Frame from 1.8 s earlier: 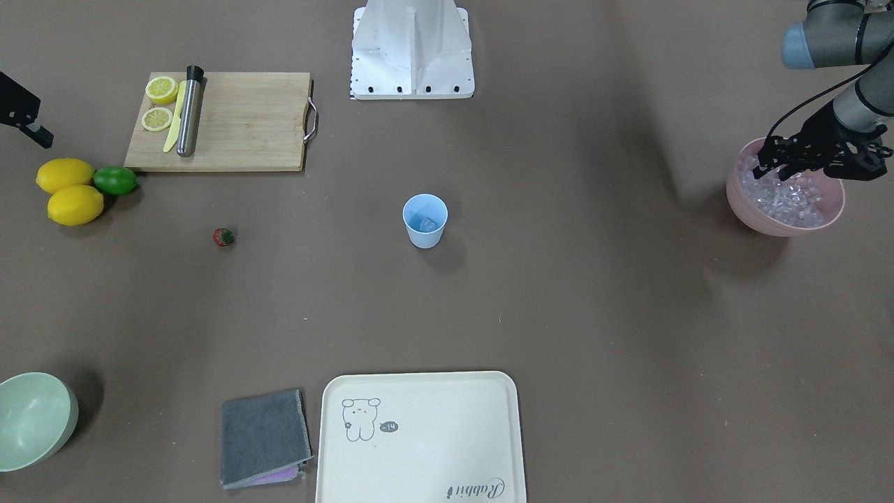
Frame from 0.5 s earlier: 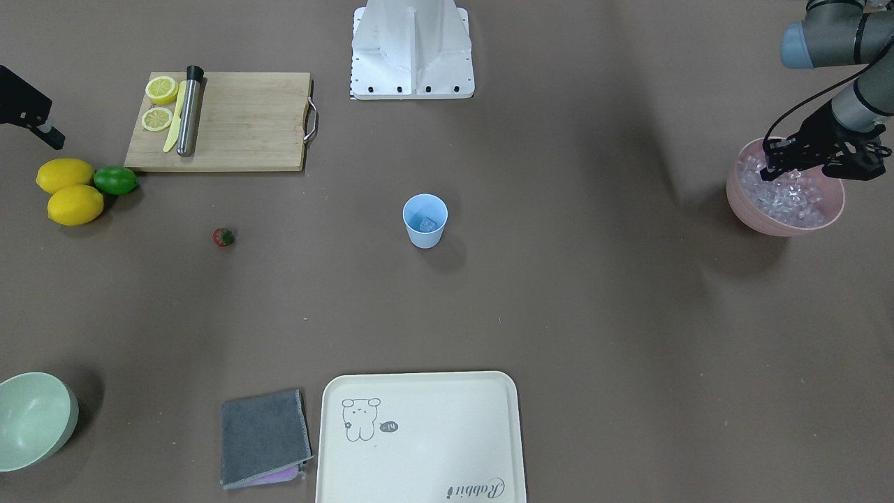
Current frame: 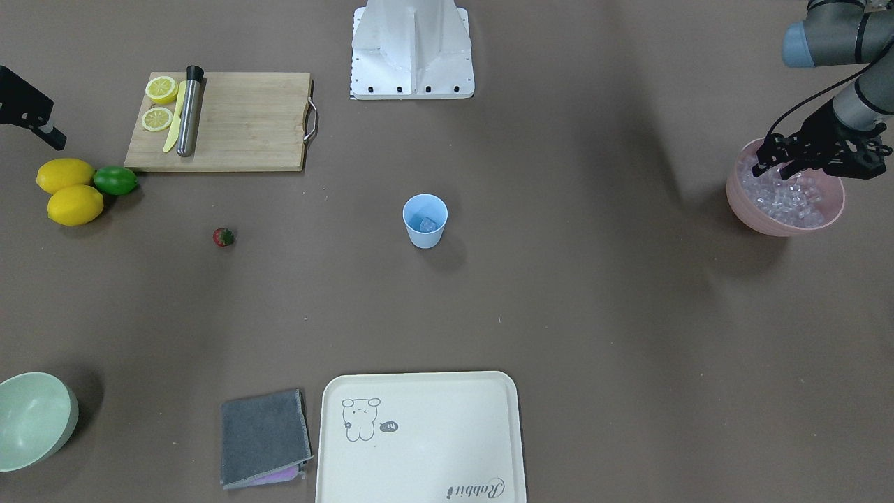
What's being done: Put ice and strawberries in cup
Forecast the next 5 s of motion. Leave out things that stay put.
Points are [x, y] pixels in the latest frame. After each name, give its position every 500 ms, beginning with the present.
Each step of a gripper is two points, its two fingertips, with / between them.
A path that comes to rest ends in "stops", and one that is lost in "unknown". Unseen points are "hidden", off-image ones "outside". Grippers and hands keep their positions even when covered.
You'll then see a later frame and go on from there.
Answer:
clear ice cube: [786, 179] [786, 179] [786, 177] [800, 185] [814, 194] hidden hidden hidden hidden hidden [423, 216]
robot's left gripper: [781, 177]/[754, 174] [778, 176]/[754, 173] [768, 175]/[753, 173] [759, 172]/[748, 170] [776, 193]/[764, 191] [794, 215]/[779, 212] [683, 234]/[667, 231] [517, 223]/[502, 221] [445, 222]/[430, 221] [439, 216]/[408, 213] [485, 215]/[433, 210]
robot's right gripper: [61, 147]/outside [61, 147]/outside [60, 145]/outside [63, 145]/outside [66, 146]/[3, 160] [69, 145]/[6, 159] [74, 147]/[11, 161] [79, 149]/[17, 164] stops

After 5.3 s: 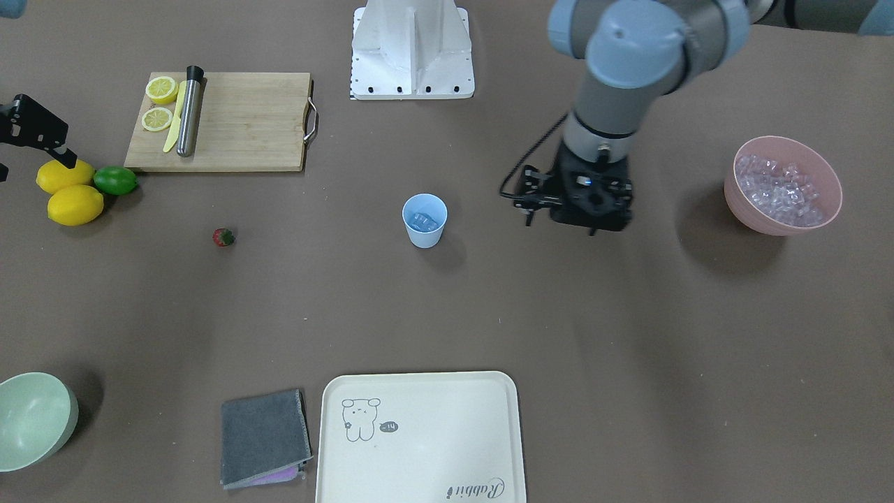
robot's left gripper: [591, 231]/[534, 223] [868, 230]/[801, 220] outside outside outside outside stops
robot's right gripper: [70, 165]/[5, 177] outside outside outside outside [30, 184]/outside [175, 198]/[122, 210] [223, 206]/[181, 218] [239, 217]/[201, 230] [237, 229]/[201, 241] [237, 235]/[203, 247]

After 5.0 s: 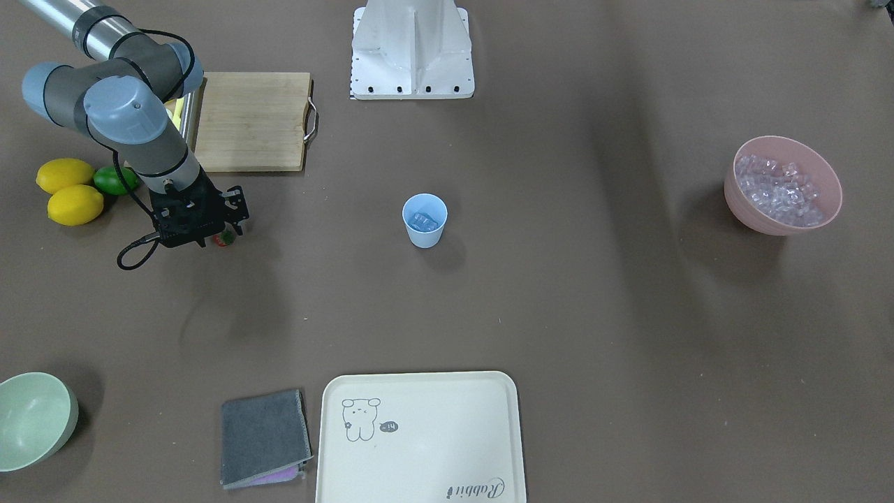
red strawberry: [223, 238] [240, 234] [256, 231] [338, 209] [414, 193] [426, 200] [429, 213] [432, 224] stops
robot's right gripper: [237, 236]/[203, 247] [228, 241]/[208, 248] [254, 236]/[236, 242] [354, 207]/[335, 212] [428, 196]/[409, 200] [438, 203]/[419, 207] [454, 203]/[408, 209] [368, 225]/[311, 234] [86, 231]/[15, 247] outside outside

